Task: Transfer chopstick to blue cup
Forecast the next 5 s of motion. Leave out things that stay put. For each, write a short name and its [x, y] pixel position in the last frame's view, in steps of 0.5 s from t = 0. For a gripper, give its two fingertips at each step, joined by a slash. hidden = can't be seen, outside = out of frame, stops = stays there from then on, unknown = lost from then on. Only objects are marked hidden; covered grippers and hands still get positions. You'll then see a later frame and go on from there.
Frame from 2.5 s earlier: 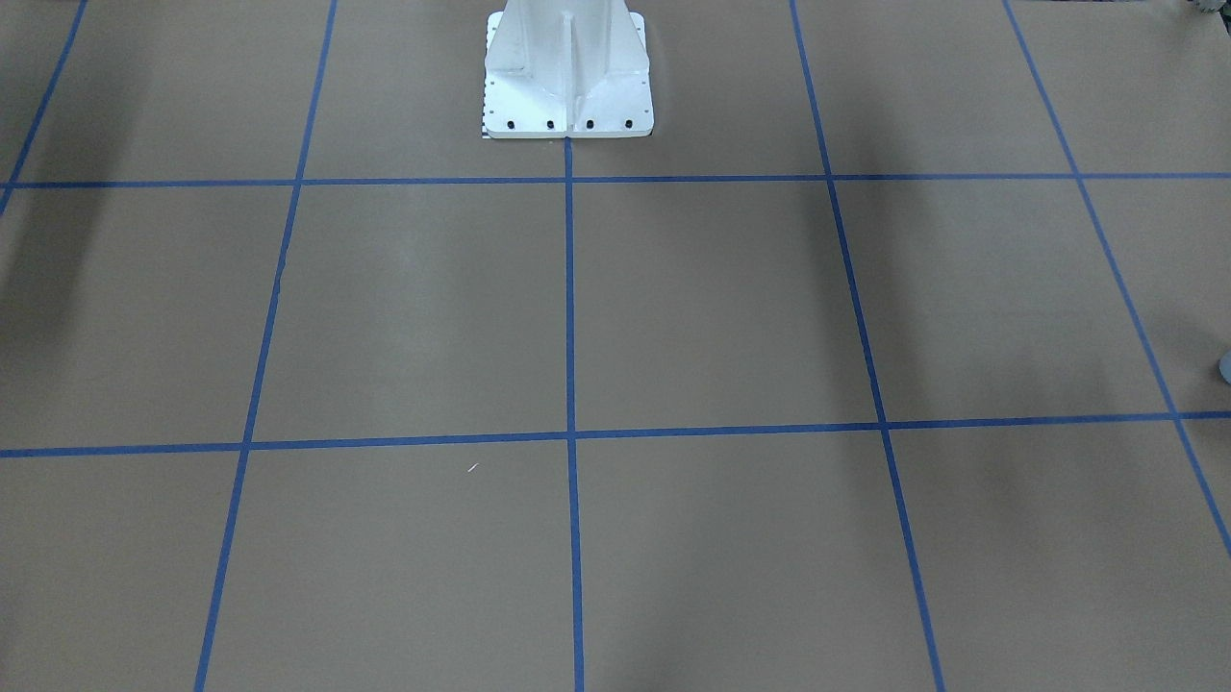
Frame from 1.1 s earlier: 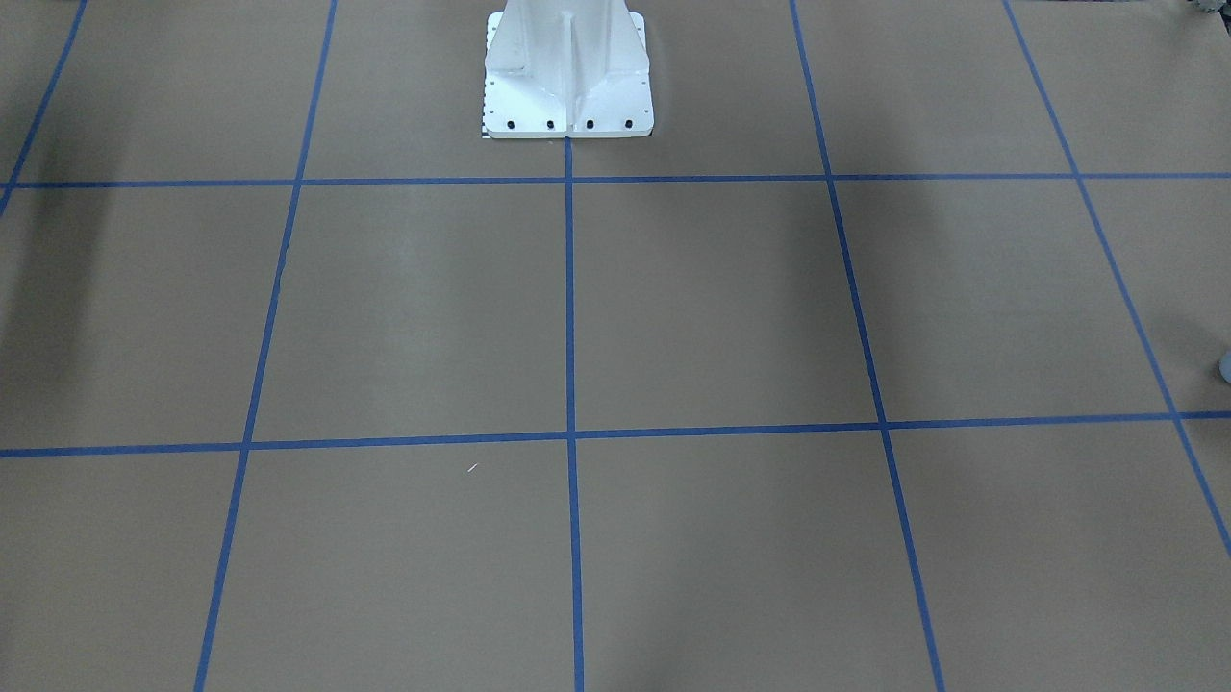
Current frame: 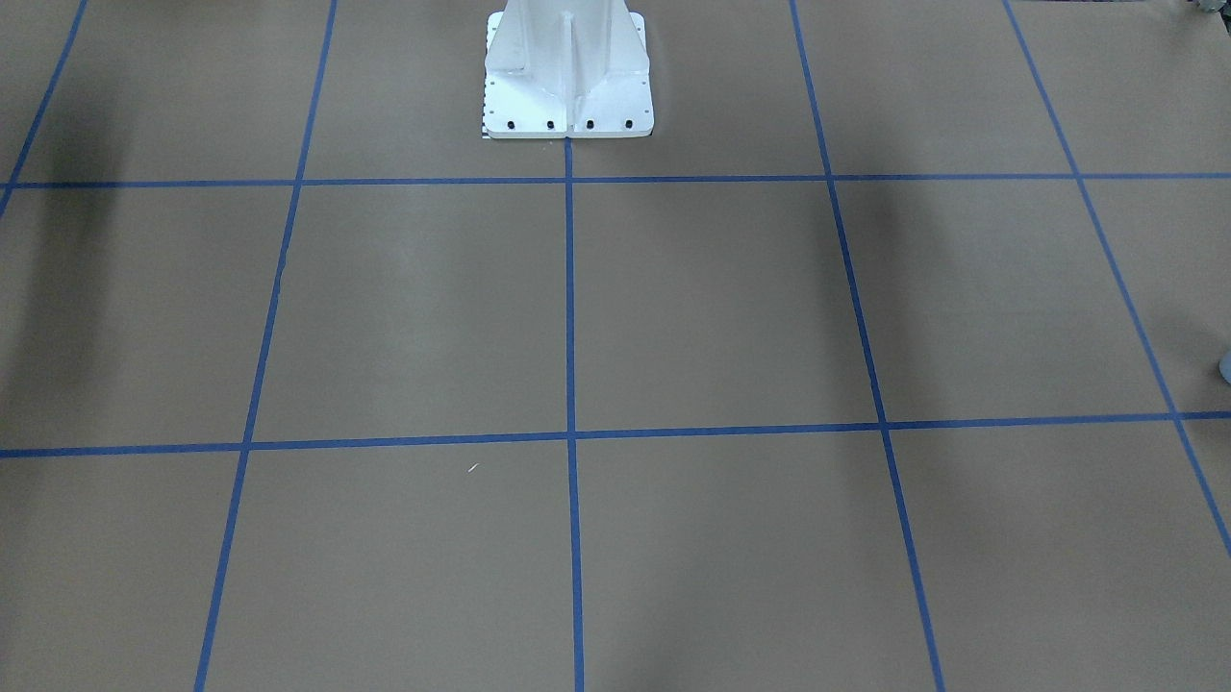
blue cup: [1227, 365] [1227, 365] [1227, 365] [1227, 365] [1226, 365] [1201, 366] [1109, 370] [949, 349] [779, 324] [609, 299] [573, 292]
right gripper: outside outside outside outside outside outside [1071, 348]/[1091, 348] [921, 331]/[938, 330] [747, 311]/[762, 309] [574, 290]/[586, 289] [537, 285]/[548, 283]

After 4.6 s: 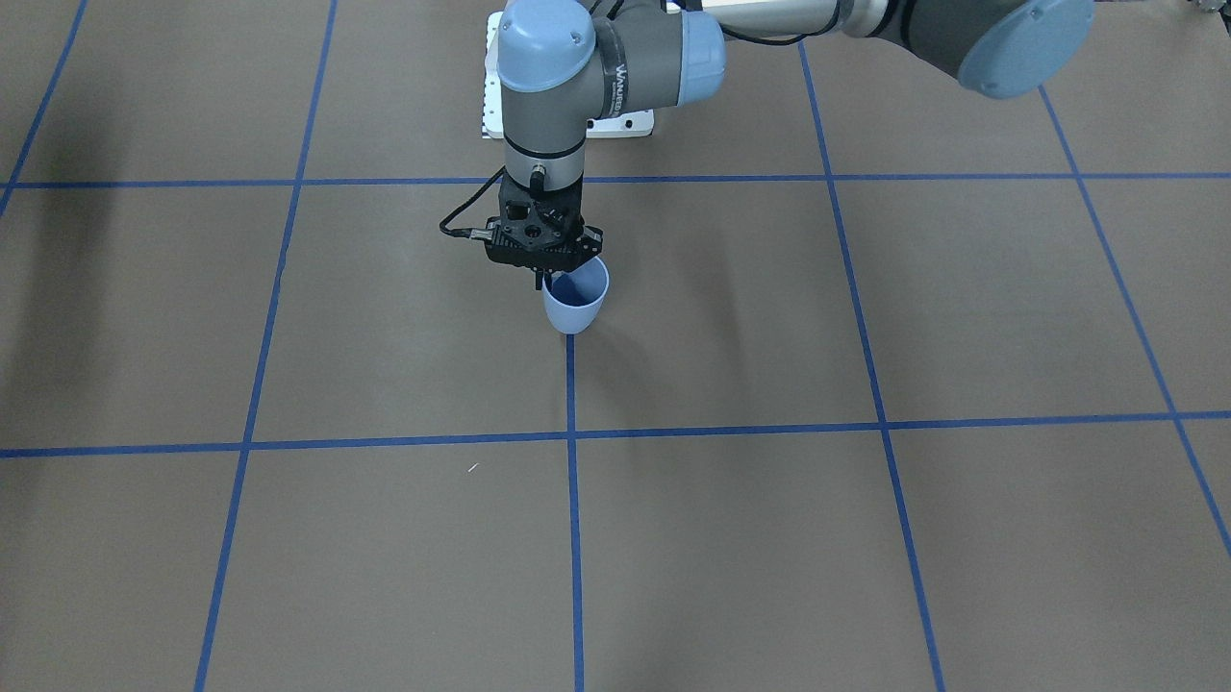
right gripper: [539, 286]/[550, 284] [536, 284]/[548, 282] [525, 276]/[550, 277] [494, 255]/[560, 267] [612, 273]/[700, 293] [810, 311]/[909, 338] [979, 344]/[1087, 377] outside outside outside outside

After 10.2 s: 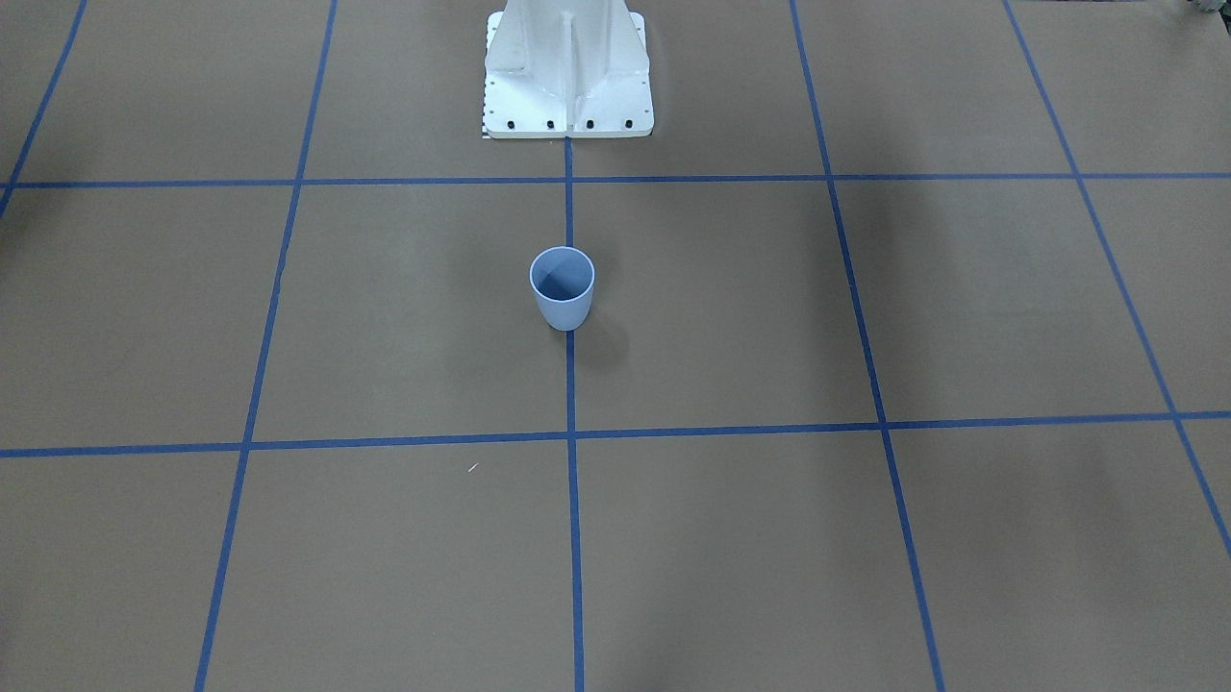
pink chopstick: hidden hidden hidden hidden [75, 263] [221, 271] [372, 273] [522, 276] [552, 275] [542, 272] [532, 270]
left gripper: outside outside outside outside outside [131, 287]/[148, 281] [299, 283]/[314, 283] [468, 280]/[481, 284] [502, 276]/[516, 282] [492, 272]/[506, 278] [482, 268]/[496, 274]

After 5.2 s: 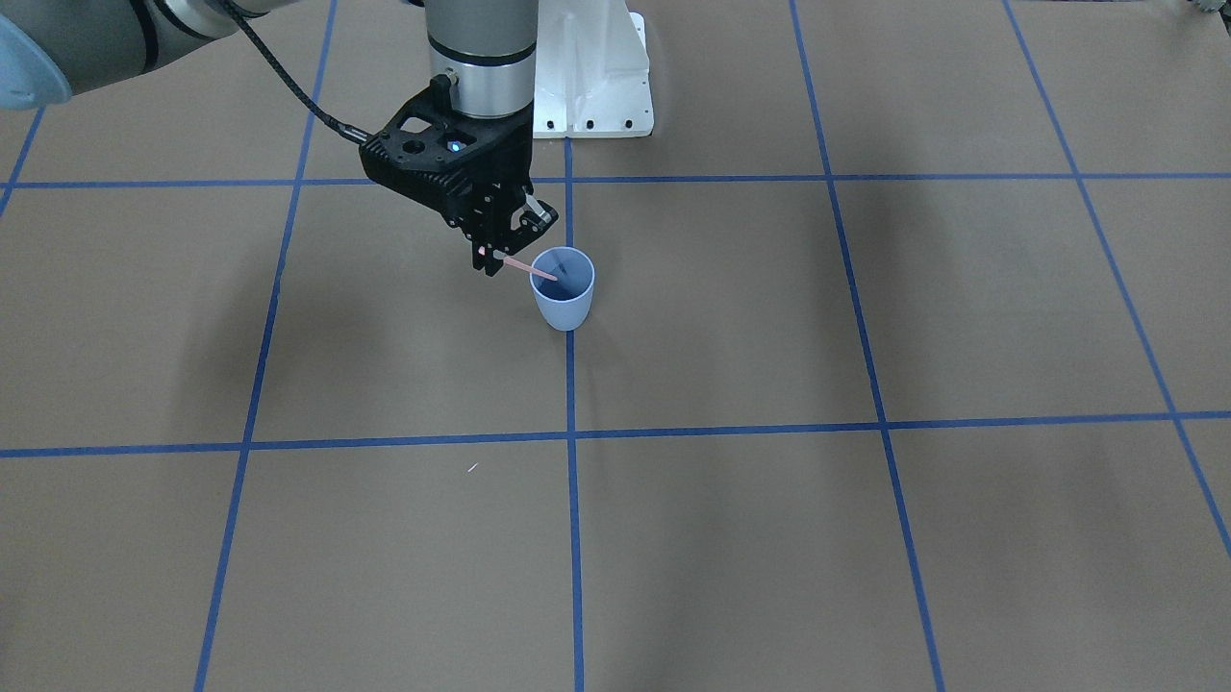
left gripper: [479, 267]/[492, 273] [496, 269]/[510, 275] [501, 274]/[516, 279] [464, 270]/[515, 285] [397, 271]/[490, 296] [160, 351]/[269, 357] [23, 398]/[140, 392] outside outside outside outside

